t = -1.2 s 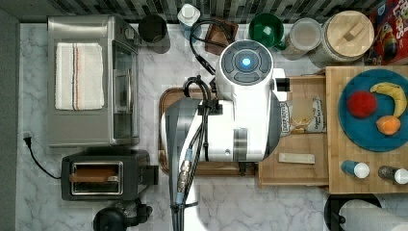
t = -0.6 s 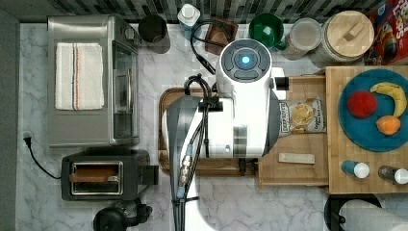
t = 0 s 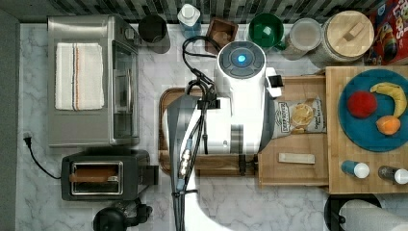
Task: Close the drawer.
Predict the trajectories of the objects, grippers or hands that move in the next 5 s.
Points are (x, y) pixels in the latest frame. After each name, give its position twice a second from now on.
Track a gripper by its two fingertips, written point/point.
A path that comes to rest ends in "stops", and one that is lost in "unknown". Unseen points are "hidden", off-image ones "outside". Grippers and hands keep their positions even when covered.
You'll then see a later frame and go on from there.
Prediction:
wooden drawer with black handle: (293, 130) (293, 130) (293, 130) (293, 130) (293, 130) (293, 130) (294, 130) (303, 130) (319, 130) (348, 130) (360, 130)
bag of potato chips: (297, 117) (297, 117) (297, 117) (297, 117) (297, 117) (297, 117) (298, 117) (306, 117) (321, 117) hidden hidden
flat beige bar: (296, 158) (296, 158) (296, 158) (296, 158) (296, 158) (296, 158) (297, 158) (306, 158) (321, 158) hidden hidden
gripper: (244, 118)/(223, 105) (234, 114)/(204, 106) (223, 96)/(198, 98) (213, 108)/(207, 109) (217, 120)/(212, 121) (221, 134)/(216, 135) (233, 123)/(228, 124) (248, 122)/(242, 122) (262, 120)/(256, 121) (290, 116)/(285, 117) (306, 116)/(301, 116)

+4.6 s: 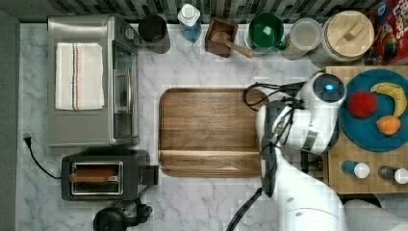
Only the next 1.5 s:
gripper: (297, 116)/(292, 117) (306, 116)/(301, 116) stops

